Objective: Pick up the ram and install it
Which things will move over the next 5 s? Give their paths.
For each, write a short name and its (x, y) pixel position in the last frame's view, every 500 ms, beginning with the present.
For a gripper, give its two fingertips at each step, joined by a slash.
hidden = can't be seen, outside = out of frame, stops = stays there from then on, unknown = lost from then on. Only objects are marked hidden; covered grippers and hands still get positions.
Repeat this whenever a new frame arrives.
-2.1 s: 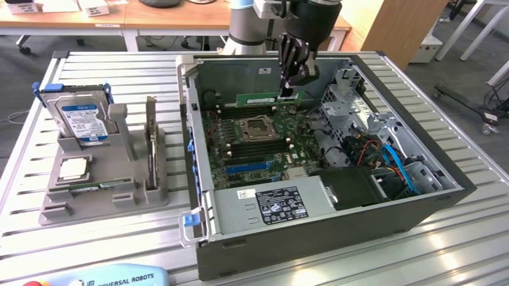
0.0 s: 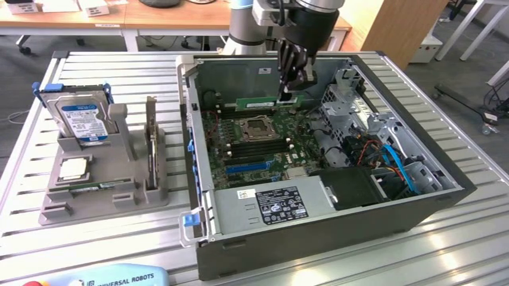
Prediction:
green RAM stick: (269, 103) (268, 106) (267, 108) (267, 110) (266, 112) (266, 114) (266, 115) (266, 118) (266, 119) stops
gripper: (283, 99)/(283, 99) (282, 101)/(282, 102) (281, 103)/(282, 104) (281, 105)/(281, 106) (280, 108)/(281, 108) (280, 109)/(280, 110) (279, 111)/(279, 112) (279, 114)/(279, 114) (278, 115)/(278, 116) stops

